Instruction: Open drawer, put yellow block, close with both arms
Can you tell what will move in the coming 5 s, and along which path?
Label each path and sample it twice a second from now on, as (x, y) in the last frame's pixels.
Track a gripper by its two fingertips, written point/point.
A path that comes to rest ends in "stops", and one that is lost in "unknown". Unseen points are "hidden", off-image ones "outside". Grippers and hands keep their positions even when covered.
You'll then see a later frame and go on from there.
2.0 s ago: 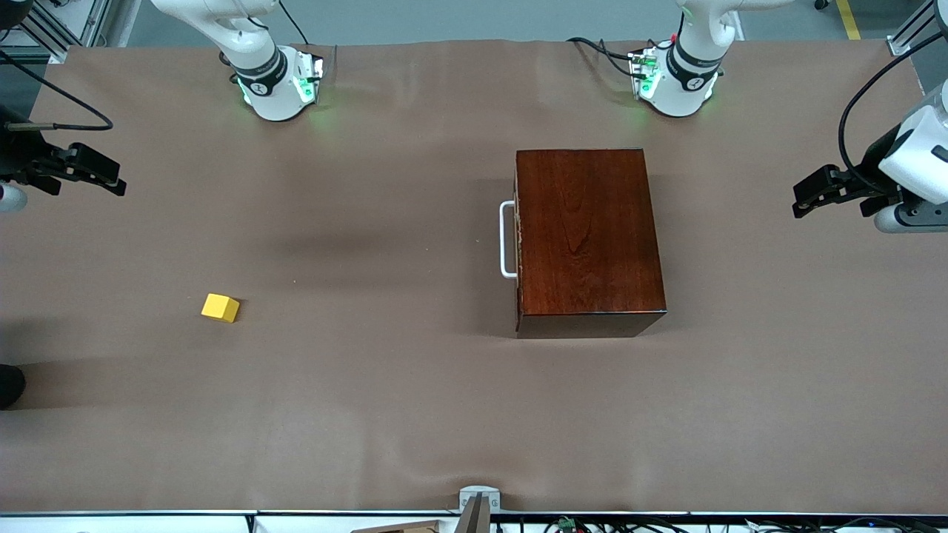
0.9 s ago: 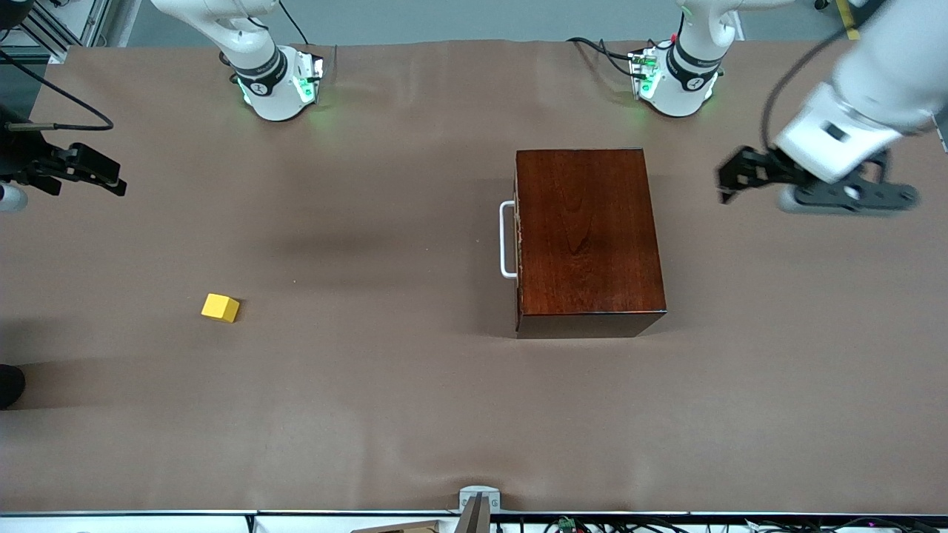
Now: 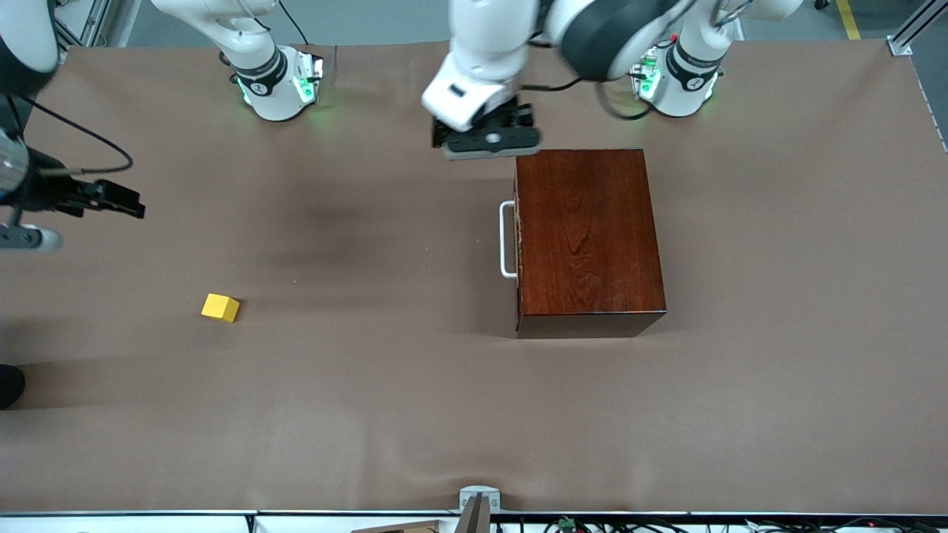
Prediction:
yellow block: (221, 308) (221, 308) (221, 308) (221, 308) (221, 308) (221, 308) (221, 308) (219, 311) (210, 315) (199, 321) (197, 328)
wooden drawer with white handle: (575, 243) (575, 243) (575, 243) (575, 243) (575, 243) (572, 243) (558, 243) (541, 243) (527, 243) (515, 243) (504, 243)
robot's left gripper: (453, 156)/(507, 152) (442, 193)/(487, 190) (461, 228)/(504, 226) (465, 233)/(506, 231) (467, 234)/(507, 233) (460, 238)/(500, 235) (442, 243)/(483, 240) (429, 243)/(470, 240) (417, 240)/(459, 239) (401, 237)/(442, 238) (389, 233)/(431, 236)
robot's right gripper: (85, 211)/(141, 212) (108, 230)/(161, 232) (125, 255)/(174, 258) (150, 272)/(195, 278) (176, 283)/(215, 292) (194, 292)/(231, 300) (198, 303)/(234, 309) (204, 309)/(230, 313) (201, 318)/(223, 319) (177, 328)/(202, 322) (166, 343)/(189, 326)

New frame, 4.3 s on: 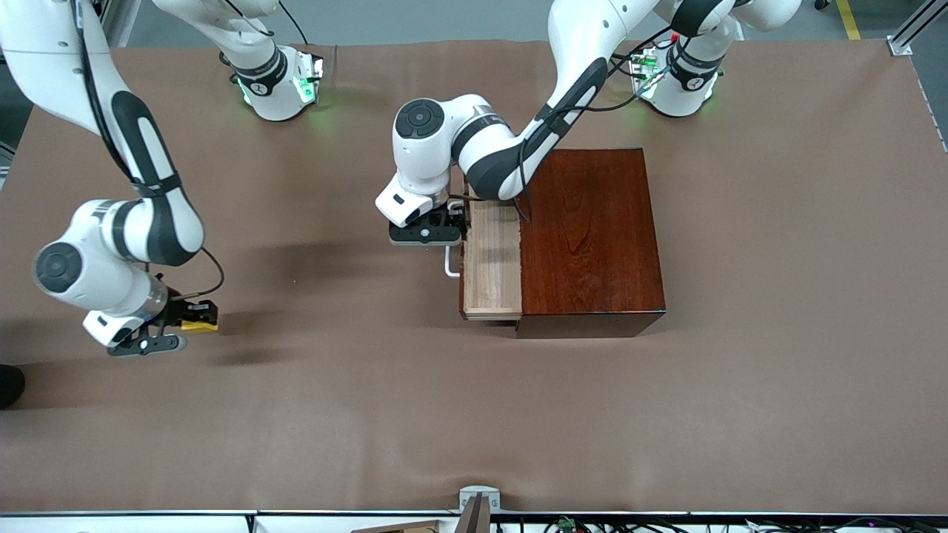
yellow block: (200, 318) (198, 326) (196, 333) (194, 340) (228, 329) (294, 311) (365, 290) (401, 276) (442, 259) (481, 249) (481, 253)
wooden drawer with white handle: (520, 243) (508, 243) (497, 243) (485, 243) stops
robot's left gripper: (407, 238)/(449, 238) (393, 235)/(435, 237) (384, 233)/(426, 236) (365, 231)/(409, 233) (378, 233)/(423, 231) (541, 221)/(597, 217) (726, 213)/(786, 216) (759, 215)/(819, 214) (755, 216)/(815, 216) stops
robot's right gripper: (188, 323)/(212, 320) (169, 337)/(193, 324) (170, 347)/(189, 327) (184, 353)/(200, 330) (223, 342)/(233, 316) (290, 325)/(293, 298) (366, 304)/(365, 277) (400, 288)/(397, 262) (444, 269)/(440, 244) (485, 259)/(480, 235) (488, 260)/(483, 237)

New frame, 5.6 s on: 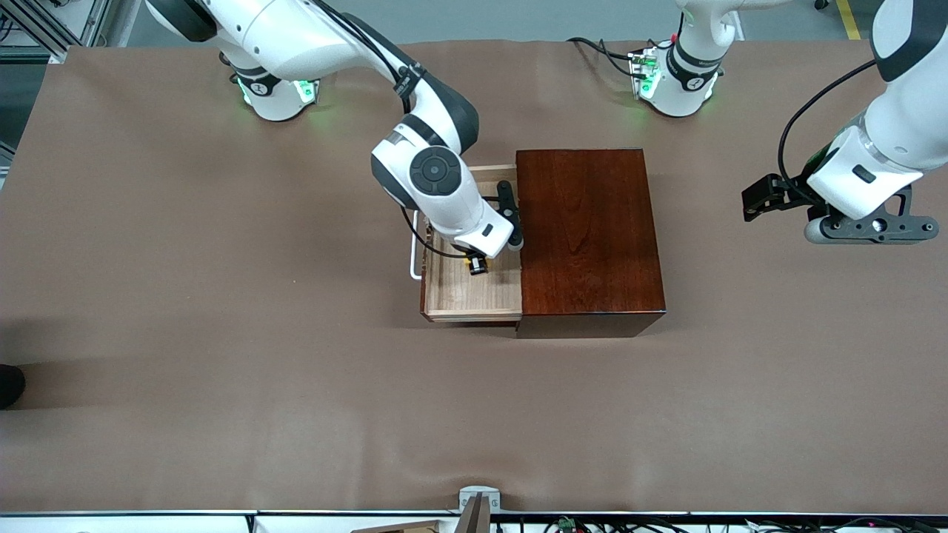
robot's left gripper: (748, 216)/(808, 217) (748, 216)/(808, 217) (745, 216)/(805, 217) (742, 215)/(801, 217) (727, 211)/(789, 216) (585, 150)/(641, 174) (455, 117)/(486, 158) (401, 166)/(400, 208) (406, 208)/(399, 246) (414, 223)/(414, 261) (418, 223)/(419, 261)
robot's right gripper: (482, 265)/(477, 242) (484, 266)/(479, 238) (482, 273)/(477, 234) (447, 277)/(448, 233) (329, 301)/(349, 253) (213, 314)/(248, 268) (94, 292)/(151, 259) (69, 232)/(133, 222) (77, 202)/(134, 204) (70, 196)/(127, 201) (70, 180)/(127, 185)

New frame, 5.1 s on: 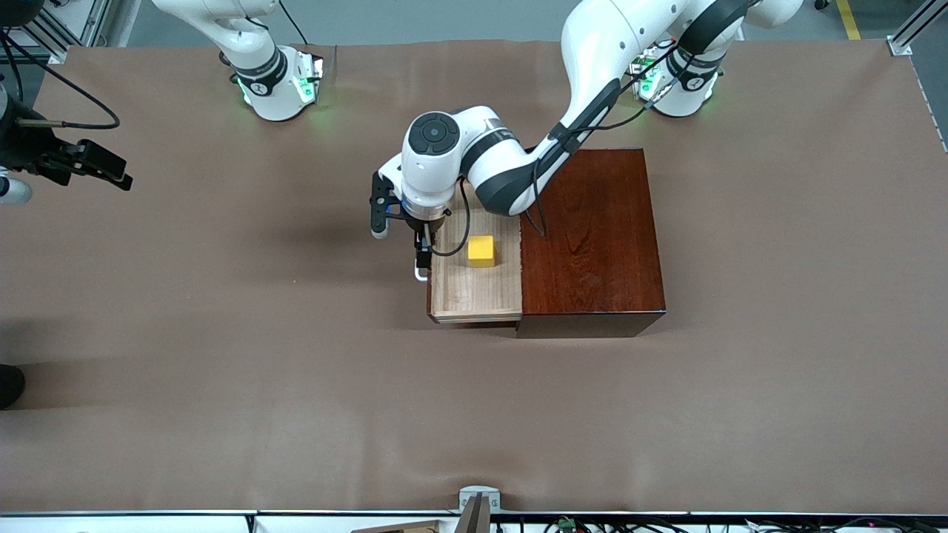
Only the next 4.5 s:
yellow block: (481, 250) (503, 250) (529, 250) hidden hidden hidden hidden hidden hidden hidden
wooden drawer with white handle: (489, 243) (512, 243) (540, 243) (553, 243) (565, 243) (575, 243) stops
robot's left gripper: (420, 223)/(421, 261) (446, 221)/(447, 260) (477, 218)/(478, 257) (509, 215)/(512, 254) (510, 214)/(514, 254) (478, 217)/(494, 253) (523, 200)/(575, 224) (687, 222)/(753, 229) (775, 199)/(839, 193) (808, 192)/(870, 189)

